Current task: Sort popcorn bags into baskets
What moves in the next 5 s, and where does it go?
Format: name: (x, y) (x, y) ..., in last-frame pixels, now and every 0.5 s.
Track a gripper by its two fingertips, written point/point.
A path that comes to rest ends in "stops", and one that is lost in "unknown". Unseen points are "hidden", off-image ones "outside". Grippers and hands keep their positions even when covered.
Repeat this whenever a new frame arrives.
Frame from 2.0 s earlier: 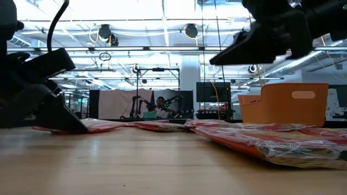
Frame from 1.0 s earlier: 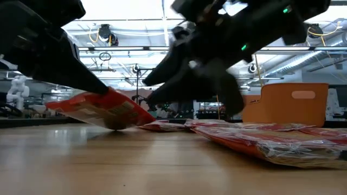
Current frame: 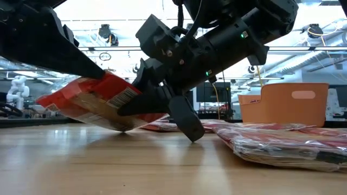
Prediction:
red popcorn bag: (101, 103) (114, 82) (136, 49) (182, 24) (213, 19) (230, 37) (248, 56) (258, 73) (265, 88) (266, 94) (266, 97)
robot's left gripper: (104, 75)/(104, 75) (113, 54)/(113, 48) (106, 36)/(111, 33) (106, 60)/(113, 59) (115, 73)/(123, 74) (118, 79)/(126, 80) (119, 82)/(128, 84) (122, 85)/(130, 86) stops
robot's right gripper: (120, 120)/(119, 114) (122, 117)/(122, 115) (150, 66)/(149, 64) (189, 31)/(189, 30) (215, 25)/(215, 24) (230, 43)/(230, 43) (246, 58)/(246, 57) (260, 75)/(260, 75) (262, 88)/(262, 88) (262, 96)/(261, 95) (263, 97)/(262, 95)

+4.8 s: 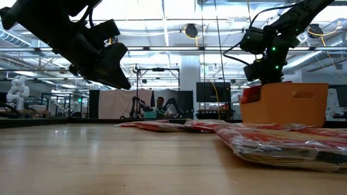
robot's left gripper: (122, 87)/(130, 88) (123, 87)/(130, 88) (123, 89)/(130, 90) (123, 89)/(130, 90) (123, 88)/(131, 89) (123, 88)/(131, 89) (123, 89)/(131, 90) (124, 88)/(132, 89) (125, 88)/(132, 89) (125, 87)/(132, 89) (129, 85)/(136, 86)
robot's right gripper: (262, 96)/(262, 95) (265, 101)/(263, 97) (267, 102)/(264, 96) (267, 92)/(265, 90) (264, 91)/(264, 91) (259, 93)/(259, 92) (269, 101)/(267, 98) (271, 104)/(270, 101) (270, 117)/(270, 117) (268, 111)/(268, 111) (269, 114)/(269, 114)

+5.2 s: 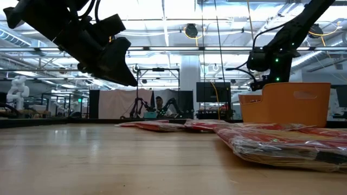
red popcorn bag: (209, 125) (209, 125) (209, 125) (209, 125) (209, 125) (209, 125) (209, 125) (210, 124) (213, 119) (218, 113) (223, 108)
robot's left gripper: (130, 84)/(137, 85) (130, 83)/(138, 84) (134, 80)/(142, 79) (165, 65)/(172, 60) (192, 100)/(202, 112) (180, 117)/(181, 132) (188, 127)/(187, 136) (194, 124)/(194, 124) (196, 109)/(196, 109) (204, 98)/(204, 98) (207, 91)/(207, 91)
robot's right gripper: (270, 117)/(270, 117) (263, 109)/(263, 109) (237, 64)/(237, 64) (237, 79)/(237, 79) (239, 105)/(239, 105) (235, 96)/(235, 96) (233, 88)/(233, 88) (233, 90)/(233, 90) (242, 106)/(242, 106) (253, 120)/(248, 115) (257, 118)/(247, 110)

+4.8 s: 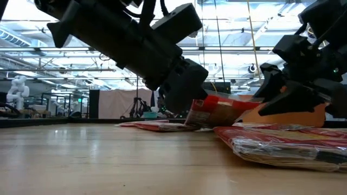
red popcorn bag: (220, 111) (226, 104) (230, 97) (228, 95) (226, 93) stops
robot's left gripper: (205, 95)/(205, 95) (214, 80)/(214, 80) (221, 67)/(221, 67) (223, 58)/(224, 58) (218, 55)/(226, 57) (200, 35)/(211, 37) (185, 48)/(196, 52) (180, 78)/(189, 81) (188, 81)/(205, 85) (193, 82)/(208, 85) (205, 81)/(221, 83)
robot's right gripper: (254, 119)/(246, 111) (251, 115)/(241, 107) (239, 104)/(230, 95) (236, 98)/(233, 95) stops

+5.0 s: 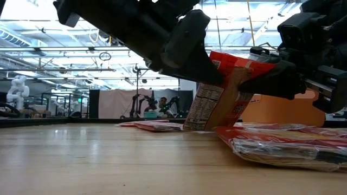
red popcorn bag: (226, 92) (226, 92) (228, 91) (232, 88) (238, 78) (247, 55) (257, 43) (261, 39) (258, 41) (249, 44) (232, 42)
robot's left gripper: (205, 81)/(221, 83) (217, 75)/(222, 76) (220, 73)/(221, 73) (224, 67)/(224, 67) (228, 59)/(228, 59) (236, 28)/(237, 28) (242, 14)/(244, 13) (244, 5)/(246, 4) (236, 13)/(244, 8) (202, 9)/(224, 2) (179, 36)/(192, 34)
robot's right gripper: (235, 97)/(233, 95) (235, 96)/(233, 94) (237, 97)/(234, 94) (240, 101)/(232, 96) (242, 109)/(235, 102) (256, 78)/(249, 76) (266, 59)/(255, 60) (269, 49)/(257, 49) (263, 51)/(262, 51) (253, 60)/(252, 60) (235, 46)/(234, 45)

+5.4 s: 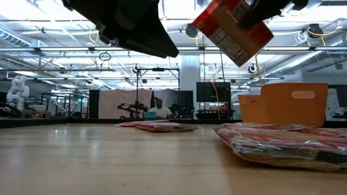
red popcorn bag: (232, 28) (251, 50) (268, 60) (282, 68) (286, 83) (290, 92) (290, 94) (291, 96) (292, 97) hidden hidden
robot's left gripper: (168, 55)/(177, 55) (169, 55)/(178, 55) (170, 57)/(180, 57) (172, 57)/(181, 55) (174, 56)/(183, 54) (174, 56)/(184, 54) (177, 54)/(187, 52) stops
robot's right gripper: (238, 34)/(237, 33) (253, 54)/(252, 53) (268, 61)/(268, 60) (281, 69)/(281, 69) (287, 83)/(286, 82) (290, 90)/(289, 89) (288, 91)/(287, 90) (290, 94)/(289, 93) (292, 97)/(291, 96) (295, 99)/(290, 94) (285, 92)/(283, 91)

